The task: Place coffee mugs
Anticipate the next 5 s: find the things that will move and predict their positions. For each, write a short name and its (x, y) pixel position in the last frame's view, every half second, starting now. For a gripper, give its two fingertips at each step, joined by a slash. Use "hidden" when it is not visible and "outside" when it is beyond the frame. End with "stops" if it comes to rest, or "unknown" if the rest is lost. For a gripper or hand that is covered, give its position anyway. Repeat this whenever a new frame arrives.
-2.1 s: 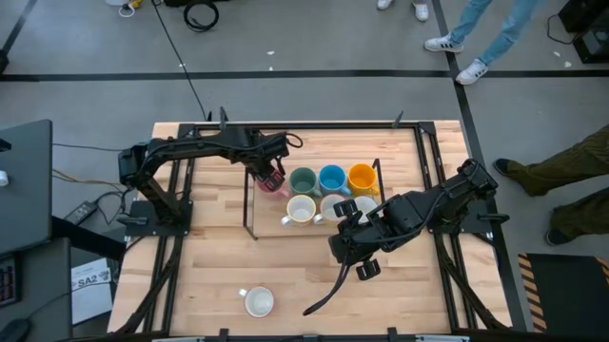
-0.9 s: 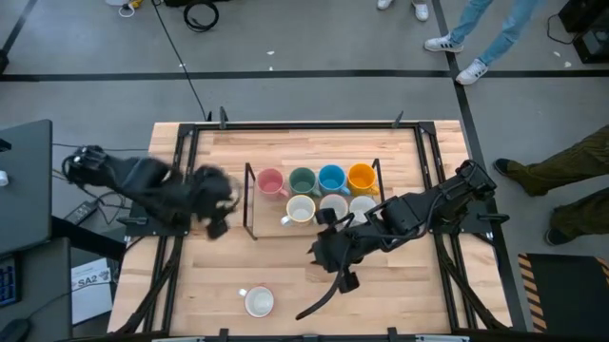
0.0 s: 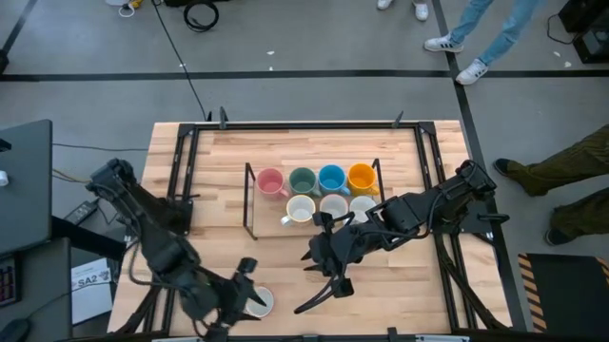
pink and white mug: (258, 301) hidden hidden hidden hidden (268, 259) (267, 227) (265, 202) (266, 206) (270, 208) (271, 209)
robot's left gripper: (265, 305)/(260, 318) (278, 293)/(273, 304) (271, 283)/(266, 293) (269, 284)/(265, 293) (267, 287)/(266, 288) (272, 257)/(272, 259) (271, 212)/(271, 213) (265, 185)/(265, 186) (260, 193)/(261, 194) (264, 195)/(265, 196) (261, 199)/(262, 200)
robot's right gripper: (303, 269)/(302, 261) (321, 283)/(318, 276) (324, 280)/(321, 273) (324, 280)/(321, 273) (325, 280)/(322, 272) (333, 276)/(331, 269) (342, 278)/(339, 271) stops

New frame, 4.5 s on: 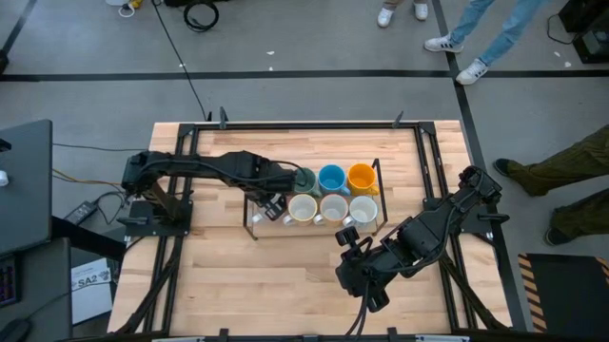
robot's left gripper: (264, 195)/(265, 196) (261, 199)/(262, 200) (263, 199)/(265, 201) (262, 198)/(265, 202) (257, 198)/(263, 203) (261, 197)/(266, 203) (272, 183)/(277, 189) (259, 184)/(260, 195) (216, 203)/(216, 214) (236, 242)/(232, 251) (236, 219)/(233, 228)
robot's right gripper: (341, 279)/(337, 272) (341, 279)/(337, 272) (340, 279)/(337, 272) (340, 279)/(337, 272) (341, 279)/(337, 272) (340, 279)/(337, 272) (340, 279)/(337, 272) (339, 280)/(336, 273) (331, 276)/(327, 269) (331, 257)/(328, 250) (344, 241)/(340, 233)

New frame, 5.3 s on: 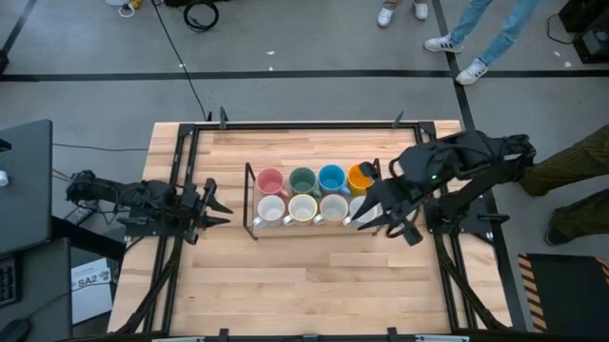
robot's left gripper: (233, 214)/(231, 222) (234, 209)/(232, 217) (235, 206)/(233, 213) (235, 206)/(233, 213) (235, 206)/(233, 214) (235, 206)/(233, 214) (236, 208)/(234, 216) (238, 205)/(237, 213) stops
robot's right gripper: (356, 232)/(351, 224) (379, 206)/(375, 199) (403, 185)/(401, 179) (398, 188)/(397, 182) (385, 193)/(384, 187) (378, 195)/(378, 190) stops

